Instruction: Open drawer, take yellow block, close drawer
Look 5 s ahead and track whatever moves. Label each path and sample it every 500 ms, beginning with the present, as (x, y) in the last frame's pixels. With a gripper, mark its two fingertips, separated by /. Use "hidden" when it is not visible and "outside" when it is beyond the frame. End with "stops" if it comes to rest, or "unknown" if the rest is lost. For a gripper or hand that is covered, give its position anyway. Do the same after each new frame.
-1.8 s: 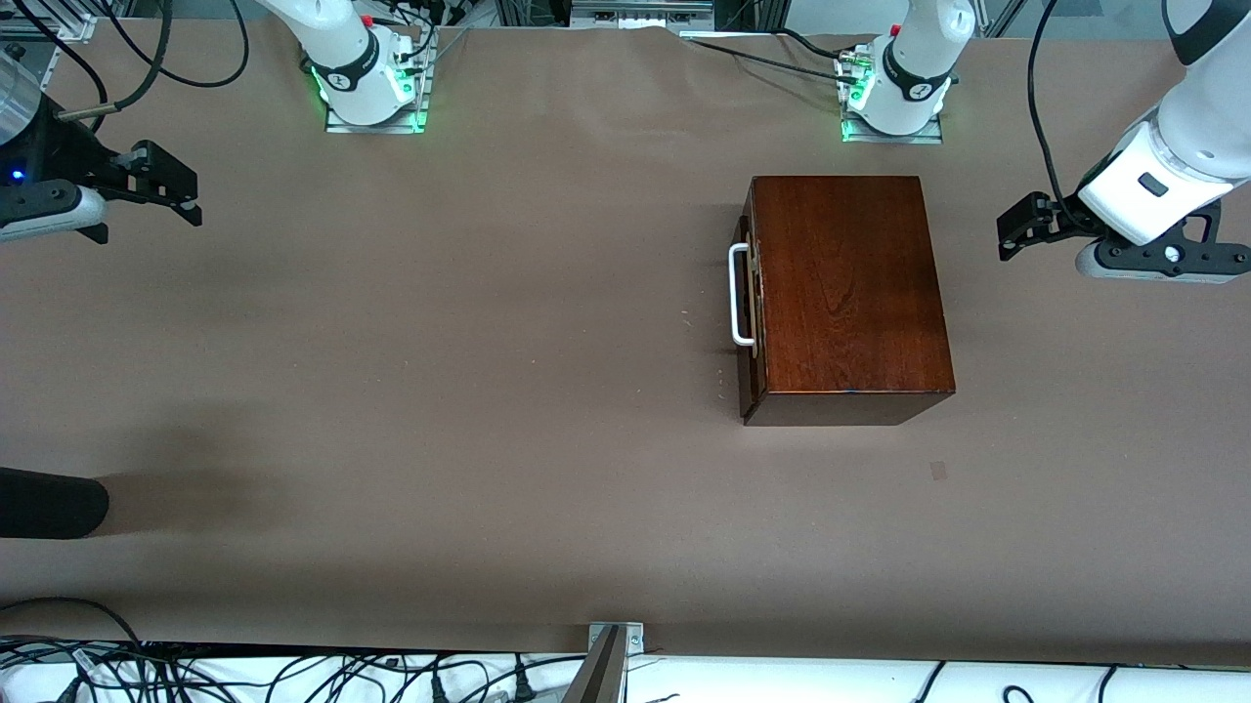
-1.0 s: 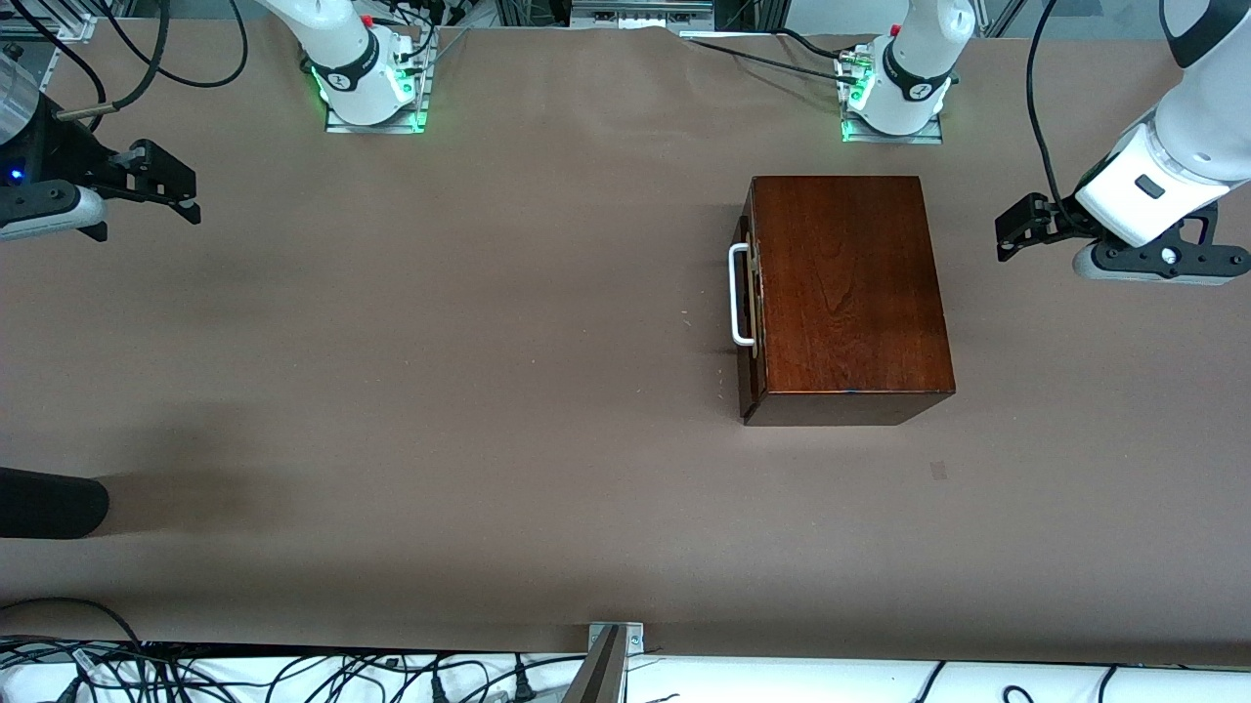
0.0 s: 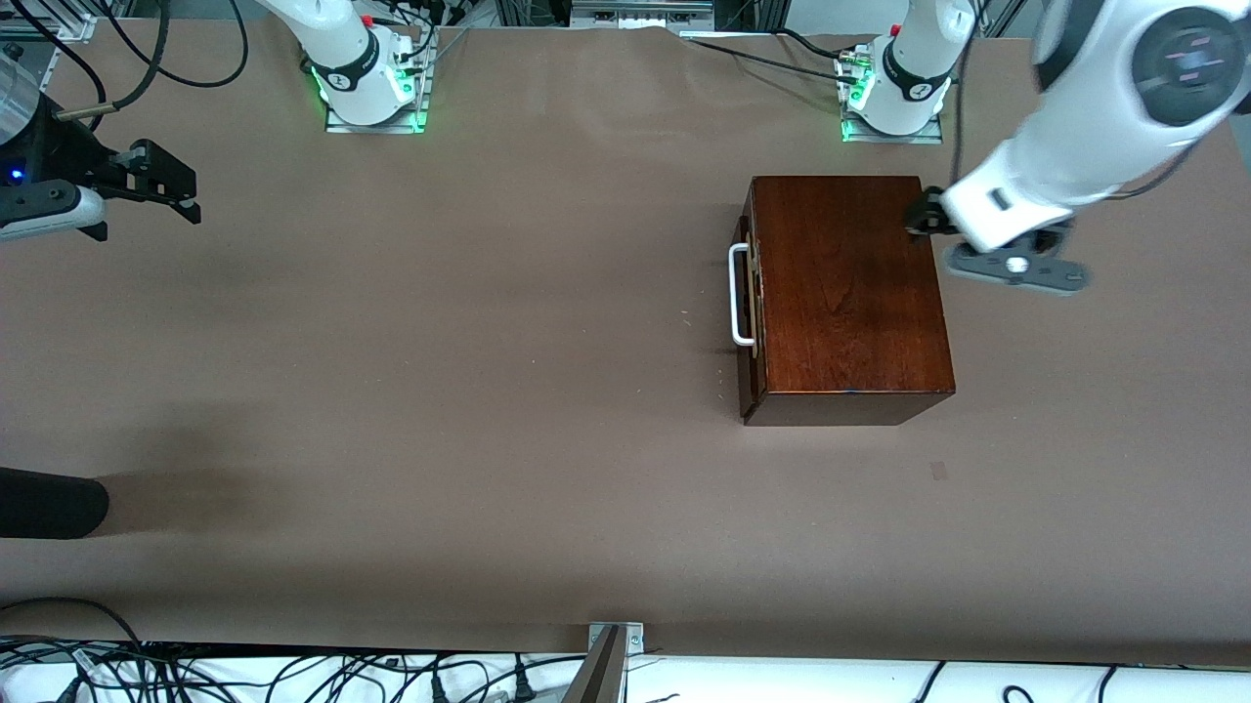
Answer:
wooden drawer with white handle: (835, 297) (835, 297) (835, 297) (835, 297) (835, 297) (834, 297) (823, 297) (804, 297) (785, 297) (769, 297) (762, 297)
robot's left gripper: (914, 234)/(988, 248) (770, 246)/(838, 254) (680, 256)/(741, 257) (689, 273)/(744, 273) (697, 277)/(751, 276) (685, 280)/(737, 279) (667, 283)/(720, 283) (639, 285)/(692, 286) (628, 283)/(681, 285) (607, 279)/(661, 283) (602, 276)/(657, 280)

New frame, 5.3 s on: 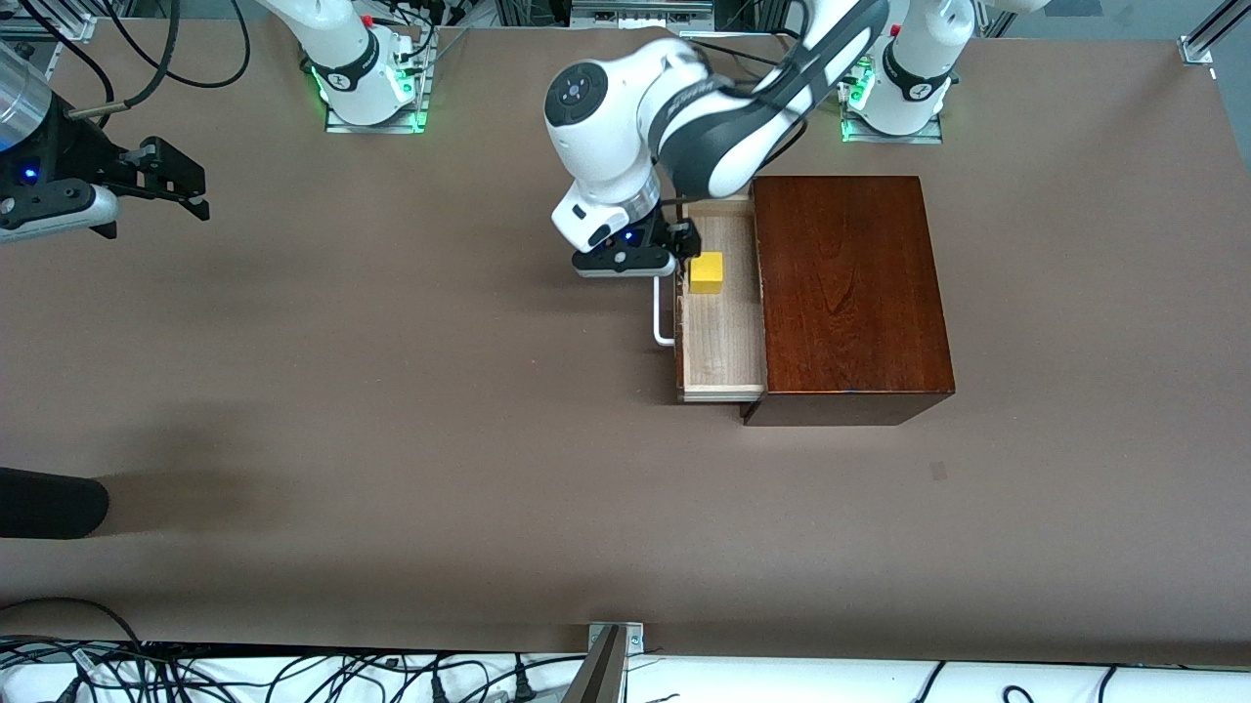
robot's left gripper: (627, 262)/(684, 262) (764, 262)/(838, 257) (937, 281)/(1018, 277) (1038, 280)/(1120, 287) (1044, 255)/(1125, 260) (1041, 258)/(1122, 264) stops
robot's right gripper: (117, 230)/(203, 214) (144, 249)/(226, 232) (297, 279)/(362, 244) (550, 258)/(583, 203) (689, 254)/(696, 199) (713, 262)/(711, 213) (707, 274)/(704, 226) (711, 276)/(707, 228) (706, 289)/(703, 241) (706, 292)/(702, 250) (706, 285)/(703, 257)

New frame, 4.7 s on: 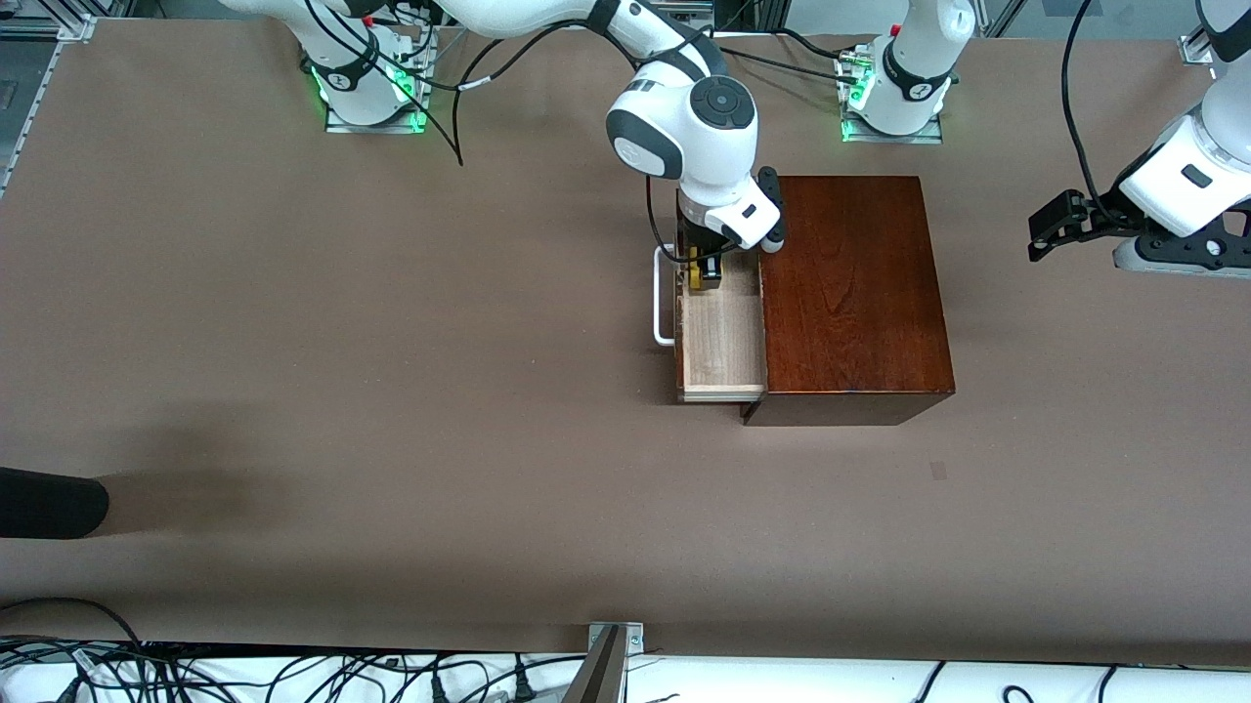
wooden drawer with white handle: (762, 297) (762, 297) (762, 297) (762, 297) (762, 297) (762, 297) (762, 297) (762, 297) (762, 297) (765, 297) (806, 297)
yellow block: (706, 271) (702, 255) (640, 269) (465, 350) (402, 366) (379, 359) (355, 353) (355, 346) (360, 339) stops
robot's left gripper: (1036, 252)/(1115, 258) (1036, 252)/(1115, 258) (1034, 251)/(1114, 257) (1029, 248)/(1109, 255) (941, 216)/(1018, 234) (780, 176)/(840, 213) (705, 199)/(740, 255) (675, 248)/(680, 308) (645, 267)/(636, 319) (654, 271)/(645, 323) (695, 270)/(690, 324)
robot's right gripper: (706, 288)/(703, 258) (705, 276)/(704, 248) (642, 283)/(650, 249) (431, 375)/(460, 341) (289, 376)/(327, 345) (270, 351)/(307, 331) (321, 356)/(354, 344) (342, 346)/(372, 336) (344, 344)/(373, 338) (347, 337)/(375, 334) (336, 338)/(381, 335)

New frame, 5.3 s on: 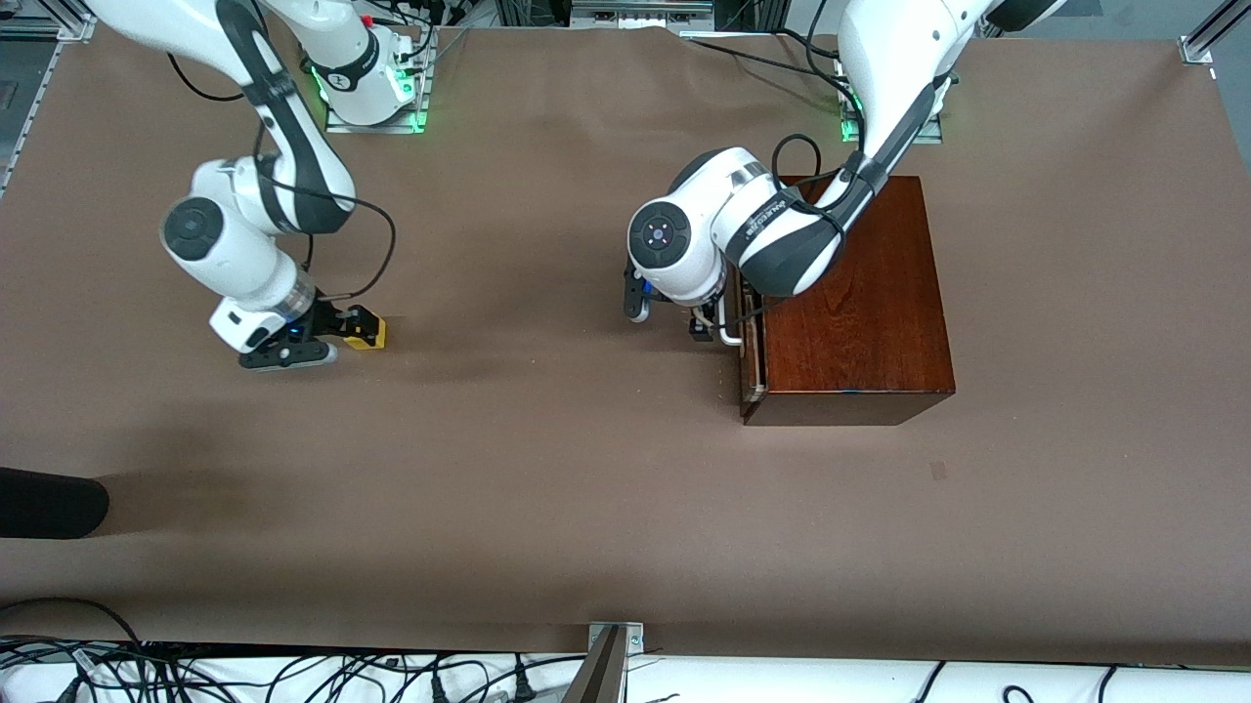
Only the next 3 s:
robot's left gripper: (713, 271)/(709, 325) (724, 271)/(721, 325) (729, 271)/(727, 326) (713, 231)/(709, 290) (840, 229)/(864, 293) (1015, 262)/(1080, 317) (1071, 273)/(1153, 290)
robot's right gripper: (316, 348)/(369, 342) (244, 316)/(309, 306) (183, 255)/(260, 242) (152, 237)/(234, 225) (126, 244)/(209, 235) stops

